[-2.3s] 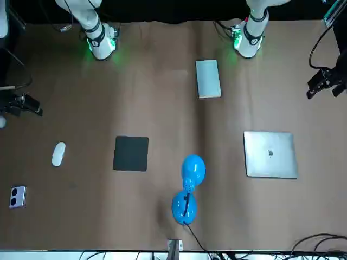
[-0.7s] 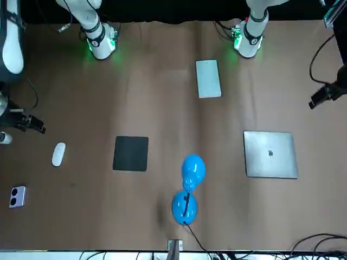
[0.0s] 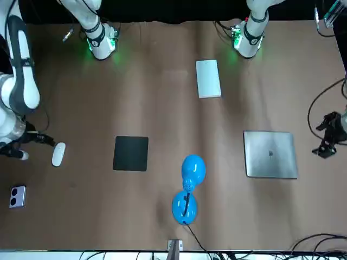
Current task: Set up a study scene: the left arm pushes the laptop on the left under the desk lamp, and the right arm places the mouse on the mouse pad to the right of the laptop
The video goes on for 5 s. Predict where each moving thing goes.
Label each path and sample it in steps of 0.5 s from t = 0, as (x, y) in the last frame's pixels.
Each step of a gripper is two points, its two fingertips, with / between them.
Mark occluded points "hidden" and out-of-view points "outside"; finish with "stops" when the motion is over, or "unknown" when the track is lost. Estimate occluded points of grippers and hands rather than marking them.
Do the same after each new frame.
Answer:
silver laptop: (271, 154) (271, 154) (271, 154) (271, 154) (271, 154) (268, 154) (263, 155) (251, 158) (229, 155) (214, 154) (200, 152)
white computer mouse: (59, 154) (59, 154) (59, 154) (59, 154) (59, 154) (59, 154) (59, 154) (59, 154) (62, 156) (83, 157) (100, 158)
left gripper: (54, 146)/(55, 142) (57, 153)/(57, 148) (58, 155)/(59, 150) (60, 156)/(60, 151) (61, 157)/(62, 153) (63, 158)/(64, 154) (64, 159)/(65, 154) (65, 159)/(65, 155) (67, 161)/(68, 157) (89, 162)/(89, 157) (107, 162)/(107, 156)
right gripper: (314, 152)/(324, 157) (305, 168)/(312, 172) (303, 171)/(310, 175) (302, 168)/(309, 172) (299, 165)/(304, 168) (296, 164)/(302, 167) (291, 165)/(296, 169) (278, 168)/(283, 172) (254, 169)/(259, 174) (239, 167)/(244, 172) (225, 164)/(229, 169)

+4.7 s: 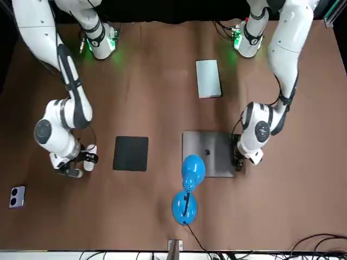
silver laptop: (208, 154) (195, 151) (186, 150) (183, 150) stops
white computer mouse: (90, 158) (105, 158) (119, 156) (126, 154) stops
left gripper: (97, 162)/(97, 157) (112, 161)/(113, 156) (126, 158)/(125, 152) (133, 155)/(131, 149) (133, 154)/(133, 148) (132, 155)/(132, 148) (99, 151)/(99, 143) (60, 134)/(60, 128) (45, 116)/(45, 111) (46, 110)/(46, 105) (45, 110)/(46, 105)
right gripper: (234, 165)/(239, 171) (220, 163)/(224, 168) (212, 161)/(215, 167) (208, 161)/(212, 167) (211, 162)/(214, 168) (218, 166)/(221, 171) (240, 164)/(258, 171) (266, 162)/(294, 172) (285, 154)/(310, 158) (296, 133)/(321, 131) (306, 100)/(333, 98)

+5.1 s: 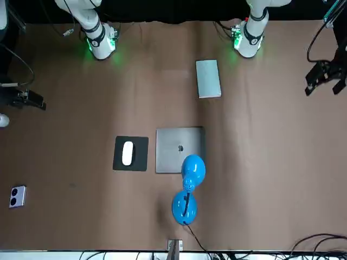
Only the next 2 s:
left gripper: (45, 109)/(46, 105) (44, 111)/(44, 106) (43, 113)/(44, 108) (41, 116)/(42, 111) (40, 118)/(41, 113)
right gripper: (307, 95)/(335, 94) (307, 92)/(335, 90) (303, 99)/(329, 98) (301, 102)/(328, 102) (304, 103)/(332, 102)

